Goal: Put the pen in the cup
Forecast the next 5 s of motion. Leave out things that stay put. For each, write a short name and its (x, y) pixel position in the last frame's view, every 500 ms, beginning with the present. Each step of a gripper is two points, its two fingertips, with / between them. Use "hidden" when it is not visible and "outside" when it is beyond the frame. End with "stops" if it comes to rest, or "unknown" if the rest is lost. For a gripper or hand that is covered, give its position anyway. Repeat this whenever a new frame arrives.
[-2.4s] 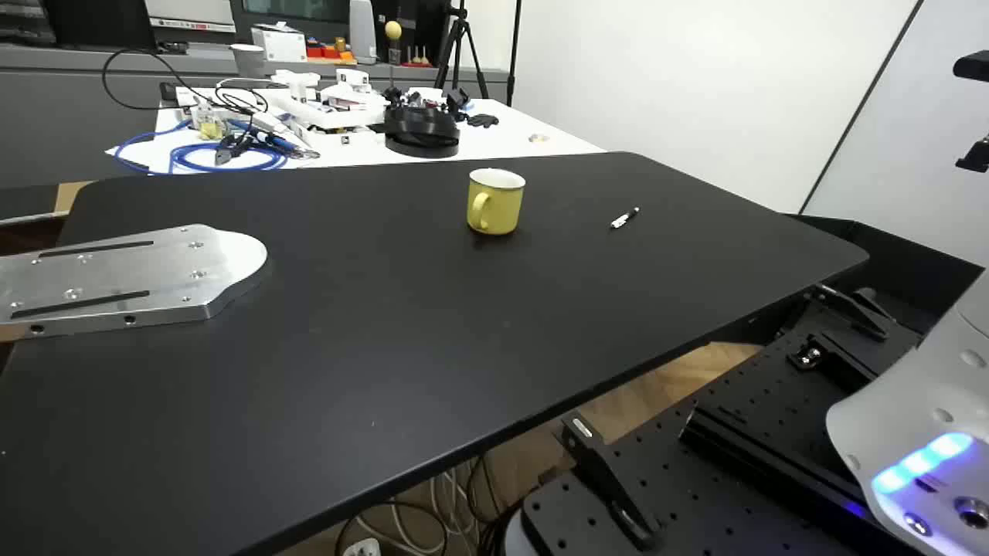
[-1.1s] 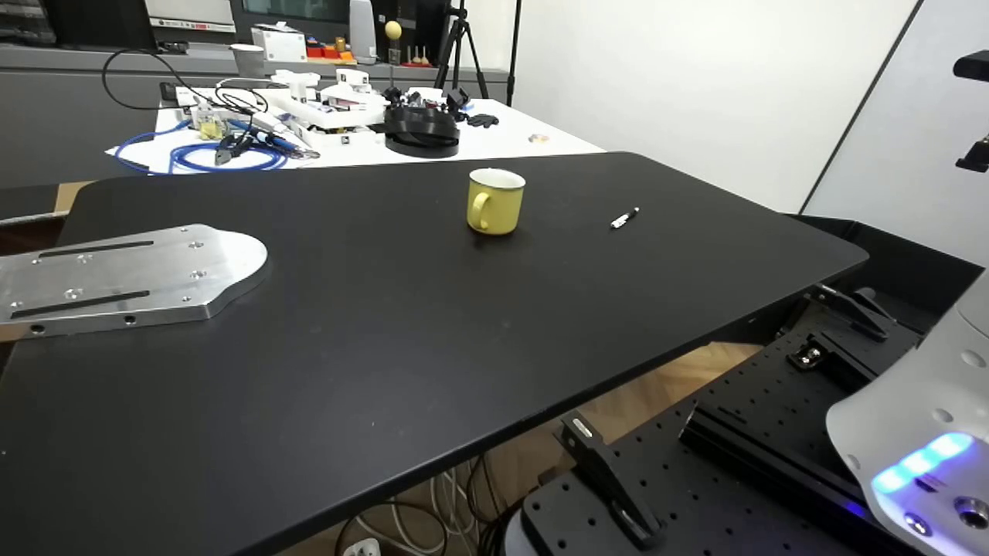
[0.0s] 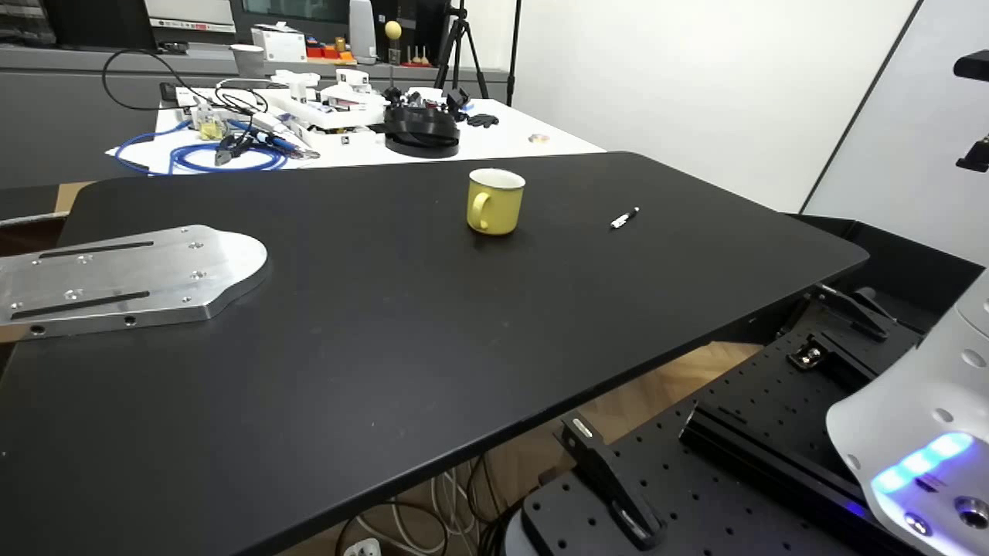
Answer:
gripper: outside (672, 49)/(629, 33) (648, 101)/(609, 88) (651, 132)/(611, 122) (654, 145)/(614, 134) (655, 156)/(615, 145) (668, 200)/(629, 190) (669, 213)/(631, 203) (657, 219)/(621, 208) (642, 218)/(625, 212) (639, 216)/(631, 213)

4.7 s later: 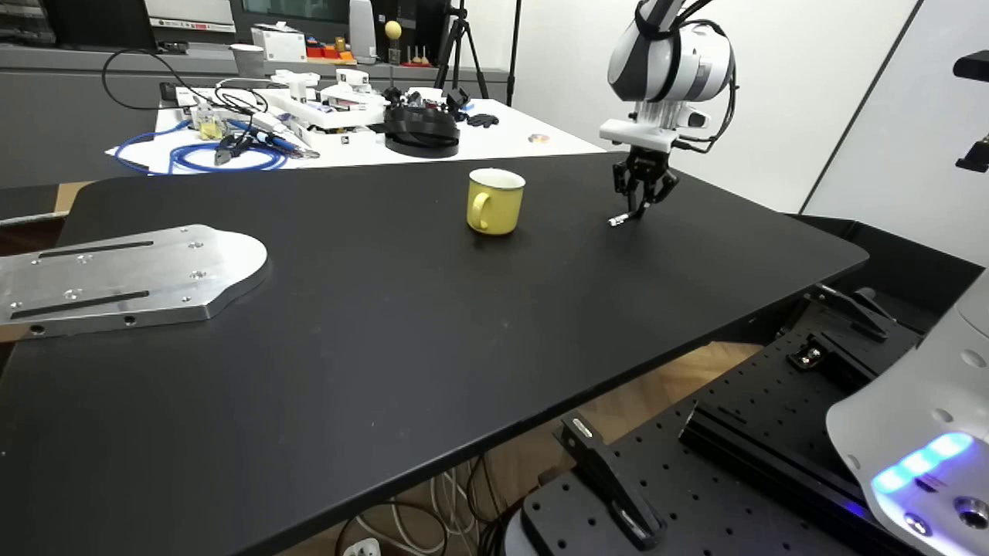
black and white pen: (624, 216) (620, 214) (597, 184) (573, 153) (556, 131) (532, 114) (525, 119) (525, 122) stops
gripper: (639, 216)/(631, 213) (636, 214)/(628, 212) (609, 188)/(601, 185) (586, 144)/(578, 142) (570, 112)/(561, 110) (545, 92)/(536, 90) (539, 100)/(529, 97) (538, 103)/(528, 100) stops

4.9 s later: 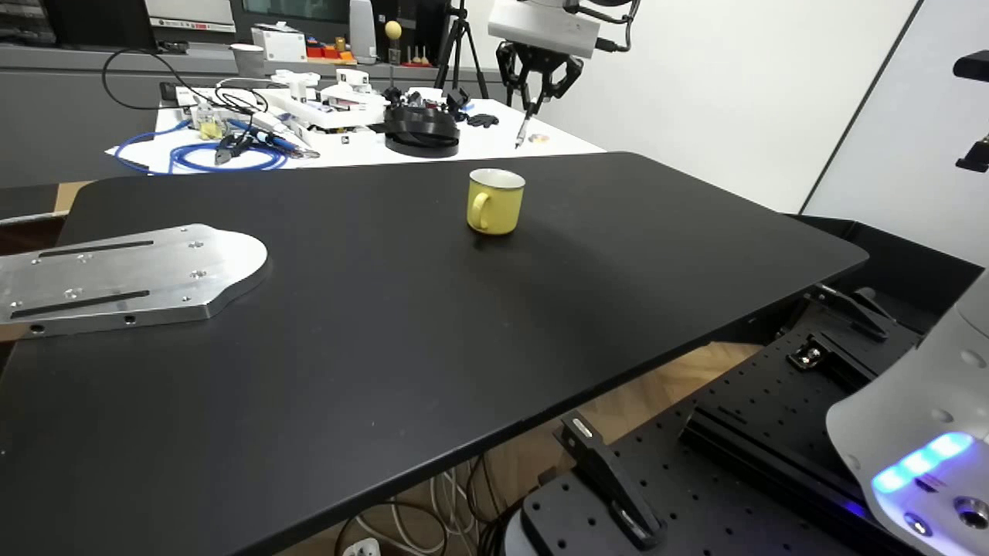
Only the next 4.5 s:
black and white pen: (524, 128) (517, 121) (508, 127) (502, 137) (500, 148) (498, 159) (498, 170) (499, 181) stops
gripper: (534, 109)/(525, 106) (527, 98)/(517, 95) (518, 102)/(508, 99) (510, 113)/(500, 110) (504, 123)/(495, 121) (503, 138)/(493, 136) (504, 148)/(494, 146) (510, 152)/(486, 147) (523, 134)/(477, 121) (529, 120)/(481, 106)

